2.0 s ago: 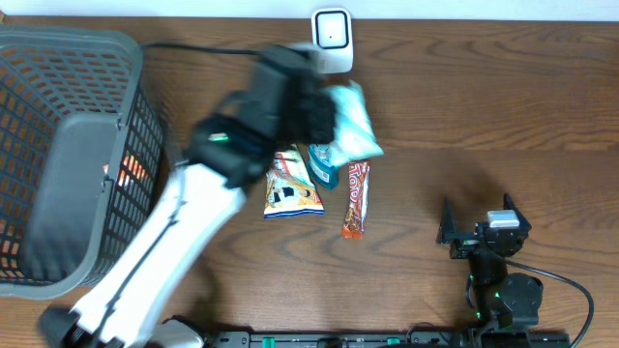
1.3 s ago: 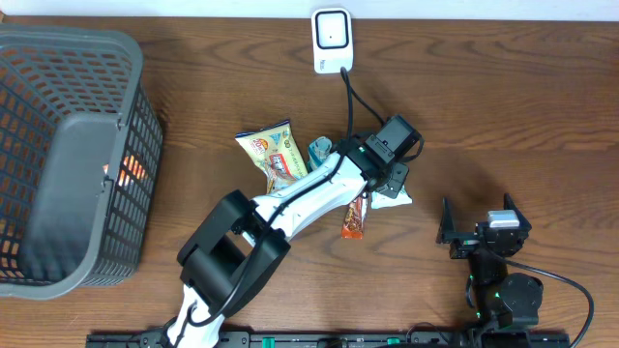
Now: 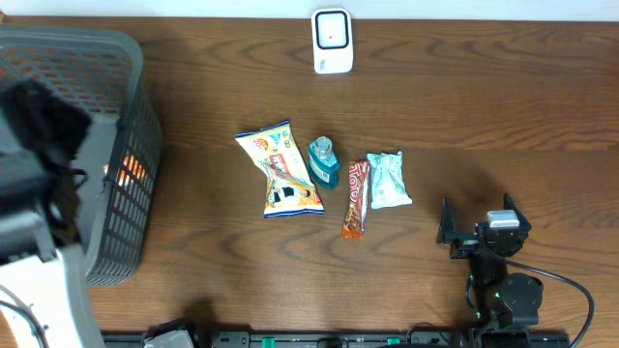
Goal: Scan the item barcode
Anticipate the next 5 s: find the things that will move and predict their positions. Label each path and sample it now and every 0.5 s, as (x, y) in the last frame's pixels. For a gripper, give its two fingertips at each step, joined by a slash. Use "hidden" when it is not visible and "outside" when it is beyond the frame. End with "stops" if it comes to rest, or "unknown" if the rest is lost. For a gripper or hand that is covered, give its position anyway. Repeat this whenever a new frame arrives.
small orange box: (126, 171) (126, 171) (126, 171) (125, 173) (96, 162) (120, 135) (289, 119) hidden (416, 185) (433, 182) (444, 181)
robot's left gripper: (23, 155)/(52, 108) (75, 185)/(81, 140) (116, 202)/(116, 161) (127, 183)/(129, 167) (80, 169)/(81, 160) (70, 130)/(71, 119) (277, 85)/(285, 81) (398, 135)/(407, 136) (393, 170)/(411, 174) (383, 154)/(429, 166) (353, 121)/(408, 138)

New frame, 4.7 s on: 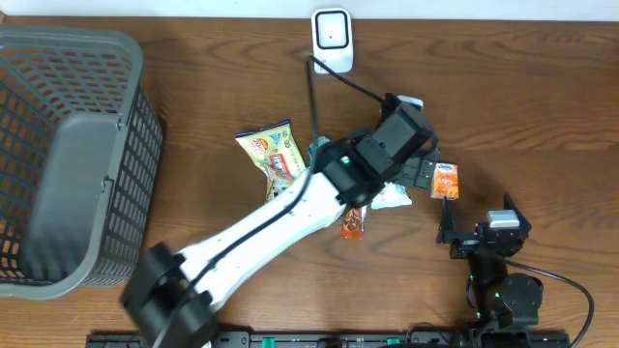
robot's left gripper: (379, 141)/(429, 155) (327, 96)/(389, 112) (157, 6)/outside (95, 24)/(184, 9) (31, 119)/(124, 100) outside/(87, 207) (16, 248)/(100, 243) (25, 247)/(108, 243) (8, 299)/(91, 305) outside/(75, 314) outside/(37, 334)
robot's right gripper: (446, 198)/(501, 195) (446, 198)/(501, 195) (446, 198)/(501, 195) (446, 198)/(501, 195) (446, 198)/(501, 195) (446, 198)/(501, 195) (446, 198)/(501, 195) (427, 202)/(458, 199) (409, 216)/(431, 207) (414, 221)/(449, 222) (410, 189)/(457, 182)

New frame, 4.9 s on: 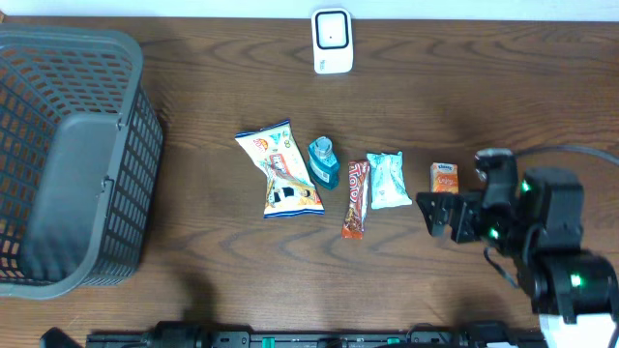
teal mouthwash bottle: (324, 162) (324, 162) (324, 162) (324, 162) (324, 162) (324, 162) (324, 162) (322, 169) (329, 172) (328, 183) (324, 196)
robot's left gripper: outside/(47, 328) outside/(31, 327) (32, 235)/(104, 224) (88, 205)/(149, 190) (138, 193)/(193, 189) (166, 196)/(216, 197) (170, 202)/(219, 202) (178, 220)/(224, 218) (182, 215)/(230, 219) (195, 193)/(245, 213) (200, 194)/(248, 213)
robot's right gripper: (418, 195)/(464, 192) (360, 173)/(406, 157) (325, 161)/(371, 137) (299, 151)/(343, 126) (298, 146)/(341, 123) (299, 155)/(334, 135) (306, 155)/(327, 143) (309, 159)/(321, 152) (317, 158)/(330, 152) (328, 170)/(341, 162) (317, 180)/(329, 173)

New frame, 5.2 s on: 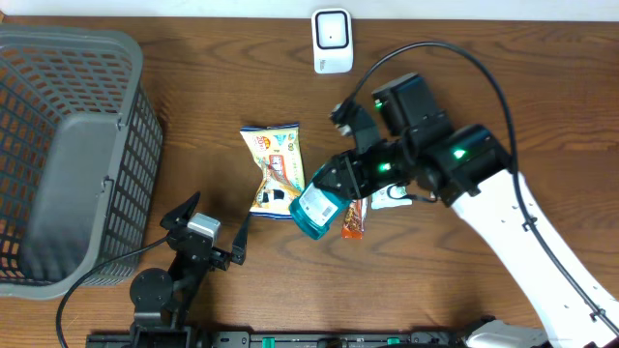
teal mouthwash bottle: (322, 201) (342, 183) (347, 182) (348, 182) (342, 176) (344, 171) (357, 174) (363, 181) stops
red candy bar: (356, 199) (356, 199) (356, 199) (356, 199) (356, 199) (359, 200) (370, 201) (377, 203) stops
robot's right gripper: (319, 180)/(331, 175) (344, 155)/(353, 152) (357, 163)/(359, 160) (358, 160)/(363, 157) (338, 153)/(349, 148) (336, 156)/(349, 151) (350, 166)/(363, 160) (332, 157)/(374, 132) (334, 164)/(382, 156) (341, 176)/(378, 172) (354, 173)/(372, 171)

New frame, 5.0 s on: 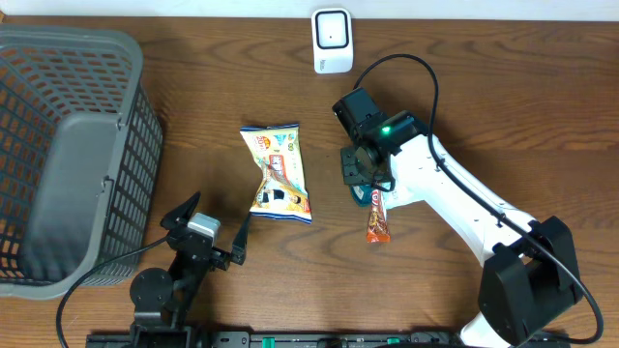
teal mouthwash bottle: (364, 182) (352, 186) (327, 176) (325, 164) (322, 163) (328, 156) (337, 145) (353, 125) (362, 113) hidden hidden
robot's right gripper: (354, 173)/(372, 171) (345, 177)/(358, 174) (327, 167)/(336, 164) (333, 151)/(336, 149) (332, 153)/(335, 151) (334, 154)/(338, 151) (344, 135)/(352, 131) (356, 124)/(366, 121) (359, 98)/(371, 93) (359, 44)/(373, 39) (334, 16)/(346, 10)

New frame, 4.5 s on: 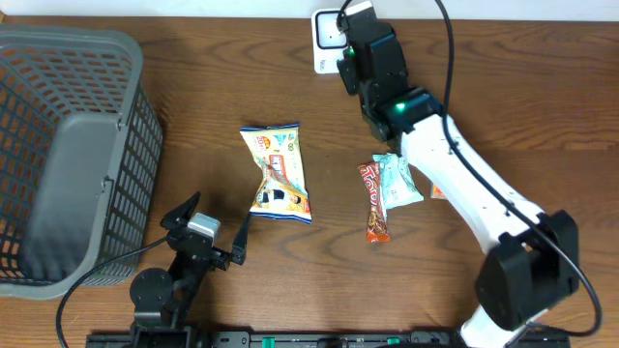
teal mouthwash bottle: hidden hidden (343, 14) (336, 19) (356, 25) (485, 41) hidden hidden hidden (615, 182) hidden
robot's right gripper: (359, 44)/(373, 39) (334, 16)/(346, 10) (327, 10)/(334, 4) (313, 25)/(319, 19) (336, 27)/(341, 20) (484, 24)/(494, 18) (588, 96)/(602, 96) outside (616, 165)/outside (594, 117)/outside (505, 43)/(557, 64)

